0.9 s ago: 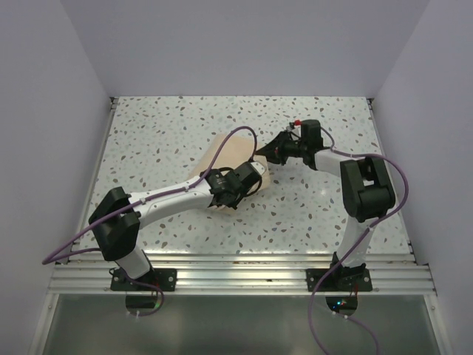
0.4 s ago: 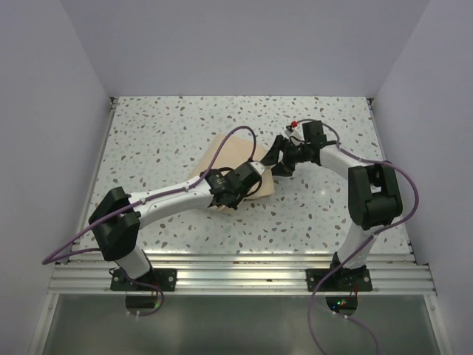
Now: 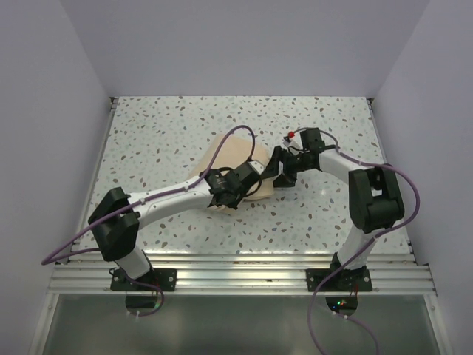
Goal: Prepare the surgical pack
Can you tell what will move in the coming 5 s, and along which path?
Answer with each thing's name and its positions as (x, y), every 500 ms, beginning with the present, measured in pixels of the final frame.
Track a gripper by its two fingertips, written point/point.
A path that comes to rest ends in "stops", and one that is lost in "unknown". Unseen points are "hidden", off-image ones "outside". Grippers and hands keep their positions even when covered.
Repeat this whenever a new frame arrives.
folded beige cloth: (229, 176) (229, 176) (229, 176) (229, 176) (229, 176) (229, 176) (229, 176) (229, 176) (226, 174) (223, 172) (217, 172)
robot's left gripper: (230, 197)/(231, 198) (235, 184)/(239, 187) (245, 188)/(245, 188) (243, 198)/(243, 198) (243, 199)/(243, 199) (231, 190)/(243, 197) (227, 198)/(237, 207) (230, 201)/(232, 202) (230, 197)/(230, 197) (228, 190)/(228, 190) (231, 189)/(231, 189)
robot's right gripper: (260, 178)/(270, 185) (267, 178)/(279, 184) (253, 182)/(255, 182) (256, 188)/(256, 188) (255, 192)/(255, 192) (259, 183)/(267, 186) (262, 188)/(271, 191) (262, 190)/(270, 193) (251, 186)/(252, 187) (234, 180)/(234, 180) (231, 173)/(231, 173)

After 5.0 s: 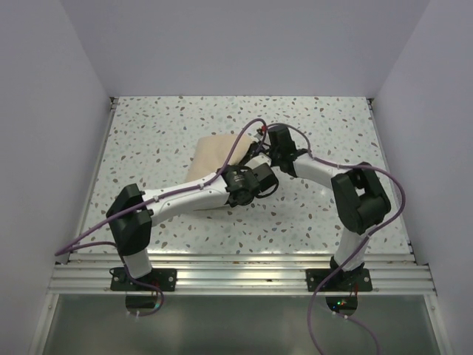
folded beige cloth: (217, 172) (210, 173) (205, 175) (204, 176) (202, 177) (202, 180) (202, 180) (202, 180) (202, 177) (201, 162) (203, 158)
robot's left gripper: (231, 189)/(231, 189) (223, 187)/(223, 187) (219, 187)/(219, 187) (219, 187)/(219, 187) (221, 191)/(221, 191) (215, 201)/(227, 207) (222, 181)/(222, 181) (235, 202)/(235, 202) (238, 200)/(238, 200) (232, 185)/(232, 185) (219, 175)/(225, 177)
robot's right gripper: (231, 173)/(231, 173) (211, 176)/(211, 176) (236, 157)/(237, 157) (229, 157)/(229, 157) (217, 160)/(217, 160) (231, 155)/(234, 157) (229, 139)/(230, 140) (223, 157)/(223, 157) (227, 153)/(227, 153) (227, 142)/(227, 142) (249, 122)/(252, 124)

